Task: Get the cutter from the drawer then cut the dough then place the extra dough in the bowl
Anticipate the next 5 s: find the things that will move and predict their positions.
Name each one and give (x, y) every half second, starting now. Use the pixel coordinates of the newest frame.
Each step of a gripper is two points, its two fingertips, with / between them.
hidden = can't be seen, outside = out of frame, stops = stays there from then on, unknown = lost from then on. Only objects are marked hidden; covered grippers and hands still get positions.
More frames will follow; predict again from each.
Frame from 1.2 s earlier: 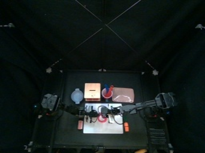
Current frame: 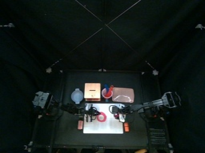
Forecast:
pink dough ring: (102, 117) (102, 117) (102, 117) (102, 117) (102, 117) (102, 117) (103, 116) (99, 109) (88, 97) (81, 94) (79, 95)
left gripper: (101, 114)/(101, 113) (101, 116)/(101, 112) (100, 118)/(100, 112) (100, 117)/(101, 112) (100, 117)/(101, 112) (100, 116)/(101, 113) (100, 114)/(101, 113) (97, 107)/(97, 106) (86, 96)/(86, 95) (79, 93)/(78, 92) (77, 95)/(76, 94)

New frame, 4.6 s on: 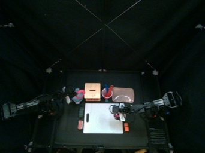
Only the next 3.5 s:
pink dough ring: (80, 94) (78, 96) (76, 96) stops

